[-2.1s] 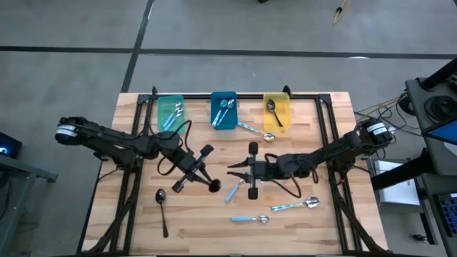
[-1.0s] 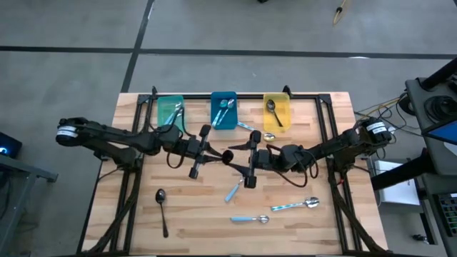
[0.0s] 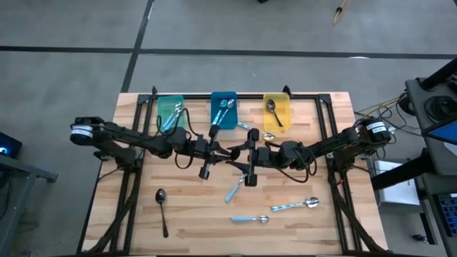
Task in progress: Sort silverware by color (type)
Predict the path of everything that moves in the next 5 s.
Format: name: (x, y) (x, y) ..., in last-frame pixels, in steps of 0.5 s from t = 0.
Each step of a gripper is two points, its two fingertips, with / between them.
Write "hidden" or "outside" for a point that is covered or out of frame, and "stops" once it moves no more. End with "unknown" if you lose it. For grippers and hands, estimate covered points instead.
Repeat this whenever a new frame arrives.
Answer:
black spoon: (226, 157) (226, 158) (226, 158) (236, 151) (251, 130) (264, 110) (275, 110) (280, 114) (278, 116) stops
robot's left gripper: (235, 157)/(234, 157) (234, 156)/(234, 156) (235, 157)/(234, 160) (231, 151)/(229, 161) (212, 128)/(214, 139) (211, 126)/(213, 137) (205, 119)/(208, 130) (193, 107)/(199, 116) (189, 106)/(195, 115) stops
robot's right gripper: (226, 160)/(227, 149) (226, 156)/(226, 152) (227, 154)/(227, 153) (228, 152)/(228, 152) (244, 121)/(244, 120) (257, 98)/(257, 98) (266, 103)/(266, 103) (277, 108)/(277, 108) (275, 113)/(275, 113) stops

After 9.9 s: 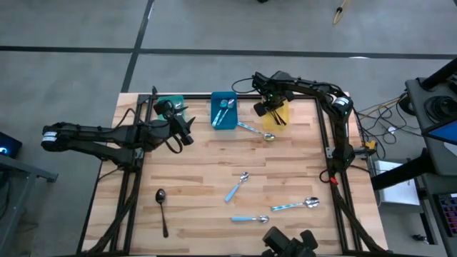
robot's left gripper: (188, 107)/(194, 116) (188, 107)/(194, 116) (188, 107)/(194, 116) (188, 107)/(194, 116) (192, 123)/(198, 132) (198, 145)/(202, 151) (191, 180)/(196, 183) (195, 187)/(200, 193) (222, 186)/(225, 196) (233, 187)/(236, 197) (236, 185)/(240, 194)
robot's right gripper: (273, 109)/(274, 109) (274, 107)/(274, 107) (274, 107)/(274, 107) (273, 107)/(276, 105) (257, 97)/(259, 95) (257, 111)/(257, 111) (256, 118)/(256, 118) (255, 122)/(255, 122) (254, 138)/(254, 138) (256, 152)/(256, 152) (257, 156)/(257, 156)

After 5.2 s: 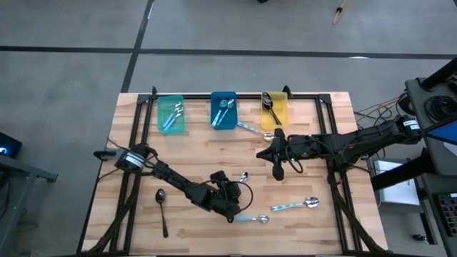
spoon with light blue handle: (237, 187) (237, 187) (226, 180) (219, 176) (218, 175) (218, 174) (218, 174) (218, 174) (217, 173) (224, 177) (244, 192)
robot's left gripper: (236, 183)/(240, 192) (235, 185)/(237, 189) (227, 179)/(227, 179) (218, 171)/(218, 171) (223, 179)/(223, 179) (219, 173)/(221, 176) (219, 173)/(223, 179) (219, 174)/(222, 180) (218, 175)/(219, 175) (221, 174)/(221, 174) (223, 173)/(223, 173)
robot's right gripper: (257, 156)/(257, 156) (253, 150)/(253, 150) (253, 144)/(253, 143) (255, 143)/(255, 143) (255, 143)/(255, 143) (255, 143)/(255, 143) (256, 143)/(256, 143) (256, 142)/(256, 142) (256, 143)/(256, 143) stops

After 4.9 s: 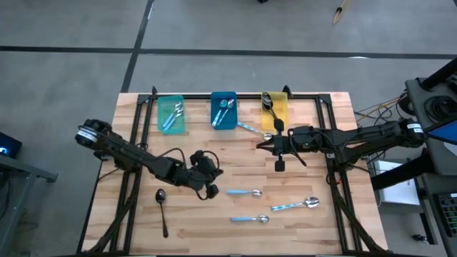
spoon with light blue handle: (244, 192) (245, 193) (245, 193) (245, 193) (244, 192) (242, 189) (241, 187) (234, 183) (231, 177) (234, 178) (238, 183)
robot's left gripper: (223, 171)/(223, 172) (231, 182)/(231, 182) (240, 190)/(241, 195) (238, 190)/(239, 197) (237, 193)/(237, 194) (236, 192)/(236, 193) (235, 188)/(235, 189) (227, 184)/(227, 185) (222, 177)/(222, 179) (229, 184)/(229, 185) (233, 183)/(233, 183)
robot's right gripper: (256, 146)/(256, 146) (257, 147)/(257, 146) (257, 146)/(257, 146) (257, 146)/(257, 146) (257, 146)/(257, 146) (257, 146)/(257, 146) (257, 147)/(257, 146) (257, 150)/(257, 150) (249, 161)/(248, 155) (247, 177)/(241, 167) (247, 179)/(242, 170)

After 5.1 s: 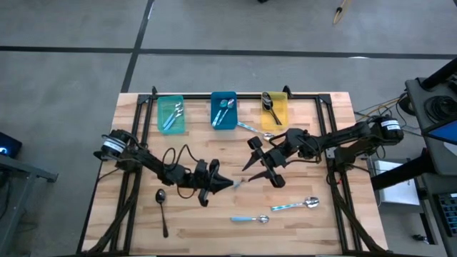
spoon with light blue handle: (239, 184) (234, 187) (228, 191) (227, 191) (227, 191) (227, 191) (227, 192) (229, 191) (229, 187) (231, 180) (236, 174)
robot's left gripper: (233, 183)/(233, 184) (231, 184)/(231, 184) (228, 182)/(228, 182) (228, 191)/(228, 191) (218, 197)/(218, 197) (227, 189)/(225, 192) (231, 185)/(227, 192) (229, 188)/(226, 193) (226, 187)/(226, 188) (226, 181)/(226, 181) (227, 179)/(227, 179)
robot's right gripper: (247, 179)/(242, 171) (248, 172)/(247, 170) (247, 165)/(247, 165) (246, 161)/(246, 161) (247, 162)/(247, 162) (247, 163)/(247, 163) (248, 163)/(248, 163) (248, 163)/(248, 163) (248, 163)/(248, 163) (249, 159)/(249, 159) (254, 154)/(254, 153)

